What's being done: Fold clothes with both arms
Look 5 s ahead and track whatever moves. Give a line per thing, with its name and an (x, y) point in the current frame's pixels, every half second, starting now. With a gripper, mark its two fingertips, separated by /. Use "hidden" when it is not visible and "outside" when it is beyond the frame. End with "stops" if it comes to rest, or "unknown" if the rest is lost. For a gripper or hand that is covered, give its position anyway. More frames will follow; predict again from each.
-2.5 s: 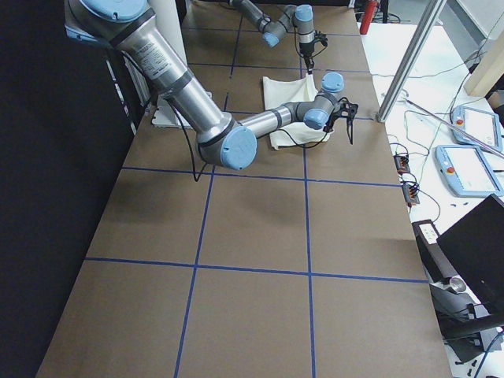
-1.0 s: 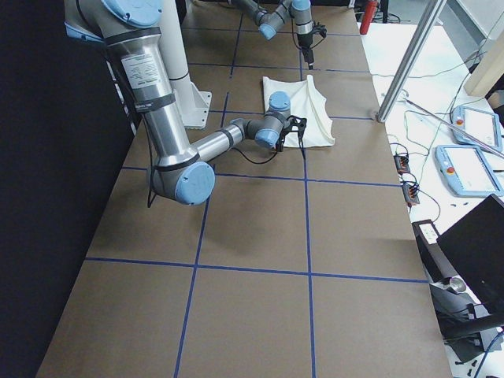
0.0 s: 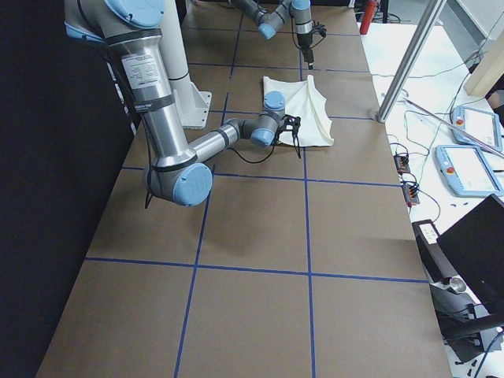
cream cloth garment: (296, 114) (278, 122) (260, 129) (251, 134) (250, 135) (249, 136) (249, 136) (249, 136) (265, 129) (284, 120) (302, 112)
robot's left gripper: (307, 63)/(311, 70) (307, 63)/(311, 70) (307, 63)/(311, 70) (299, 68)/(303, 75) (270, 84)/(276, 90) (256, 92)/(262, 97) (253, 95)/(259, 101) (256, 99)/(256, 99) (269, 94)/(270, 94) (303, 90)/(303, 91) (334, 88)/(335, 88)
robot's right gripper: (277, 141)/(276, 142) (251, 144)/(251, 145) (209, 139)/(209, 140) (218, 125)/(215, 136) (255, 106)/(248, 125) (264, 103)/(258, 123) (264, 103)/(258, 122) (264, 103)/(258, 122) (265, 105)/(259, 124) (266, 108)/(259, 127) (267, 113)/(261, 132)

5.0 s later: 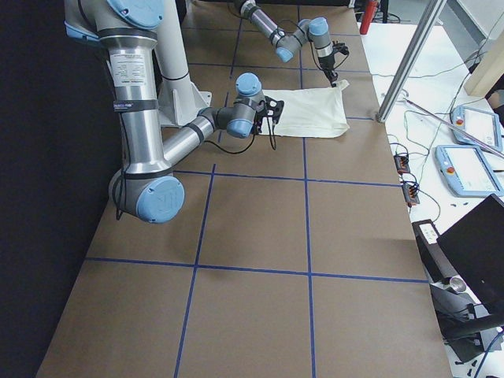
robot's left gripper: (333, 88)/(333, 88) (337, 88)/(340, 90) (334, 80)/(339, 87) (317, 68)/(320, 74) (308, 60)/(312, 66) (307, 60)/(310, 66) (307, 60)/(310, 66) (306, 62)/(309, 68) (305, 62)/(308, 68) (284, 70)/(288, 76) (255, 85)/(261, 92)
robot's right gripper: (267, 113)/(260, 131) (268, 115)/(262, 134) (272, 116)/(266, 134) (279, 114)/(276, 130) (280, 118)/(278, 131) (274, 120)/(274, 132) (275, 124)/(275, 135) (281, 129)/(282, 141) (288, 134)/(289, 146) (288, 114)/(289, 128) (285, 107)/(286, 121)

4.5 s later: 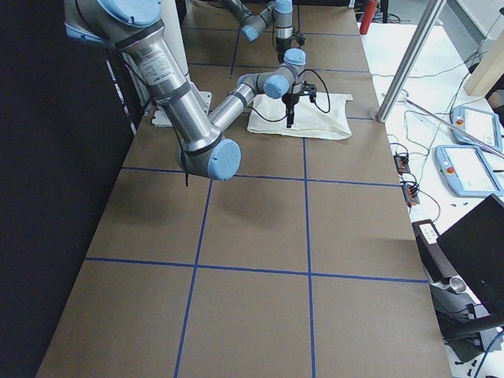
robot's left gripper: (281, 72)/(285, 77) (254, 86)/(260, 93) (254, 88)/(259, 95) (255, 88)/(260, 95) (256, 91)/(259, 95) (257, 93)/(257, 94) (255, 91)/(255, 92) (251, 90)/(251, 91) stops
robot's right gripper: (287, 113)/(289, 127) (285, 107)/(285, 121) (284, 106)/(285, 121) (285, 107)/(285, 121) (285, 108)/(285, 123) (285, 108)/(285, 123) (282, 107)/(282, 122) (270, 106)/(264, 121) (262, 111)/(252, 122) (257, 116)/(245, 126) (257, 121)/(245, 130)

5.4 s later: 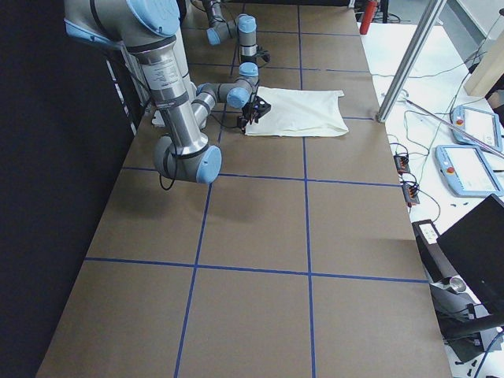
cream cloth garment: (296, 113) (296, 113) (296, 113) (292, 112) (287, 111) (282, 111) (273, 111) (279, 112) (285, 112) (290, 113) (292, 114)
robot's left gripper: (250, 91)/(250, 91) (250, 91)/(250, 91) (250, 91)/(251, 91) (250, 91)/(250, 91) (249, 88)/(249, 88) (233, 82)/(233, 83) (227, 80)/(227, 80) (249, 75)/(249, 75) (286, 78)/(286, 78) (302, 84)/(302, 85) (304, 85)/(304, 86)
robot's right gripper: (256, 123)/(244, 132) (255, 123)/(244, 132) (253, 125)/(246, 130) (251, 124)/(251, 124) (251, 120)/(251, 121) (233, 111)/(232, 111) (233, 107)/(233, 108) (264, 105)/(263, 106) (292, 107)/(291, 107) (302, 119)/(302, 119) (306, 122)/(306, 122)

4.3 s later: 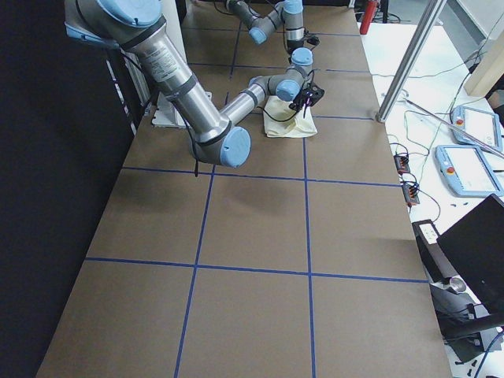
robot's left gripper: (298, 81)/(298, 81) (303, 85)/(304, 86) (304, 85)/(304, 86) (309, 82)/(311, 85) (307, 76)/(312, 81) (296, 85)/(300, 88) (294, 93)/(296, 95) (287, 94)/(289, 95) (280, 96)/(281, 96) (265, 98)/(266, 97) (256, 89)/(257, 87)
robot's right gripper: (300, 112)/(299, 113) (304, 123)/(304, 123) (308, 118)/(308, 118) (319, 113)/(313, 119) (327, 108)/(316, 121) (330, 107)/(320, 122) stops

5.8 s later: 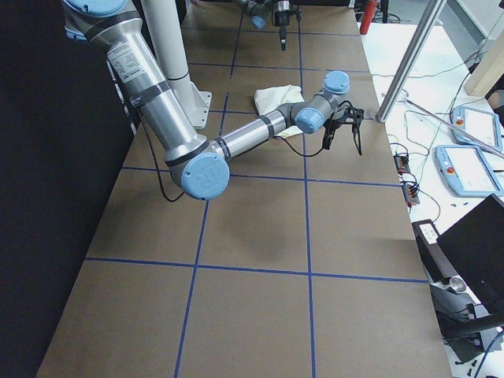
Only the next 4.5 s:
robot's left gripper: (284, 52)/(284, 50) (313, 16)/(312, 21) outside/(309, 4) outside/(293, 3) outside/(290, 6) outside/(288, 4) outside/(288, 2) stops
robot's right gripper: (333, 131)/(327, 149) (324, 182)/(325, 203) (304, 230)/(308, 254) (284, 251)/(287, 279) (282, 245)/(285, 274) (284, 234)/(283, 263) (289, 237)/(288, 265) (289, 242)/(288, 270) stops

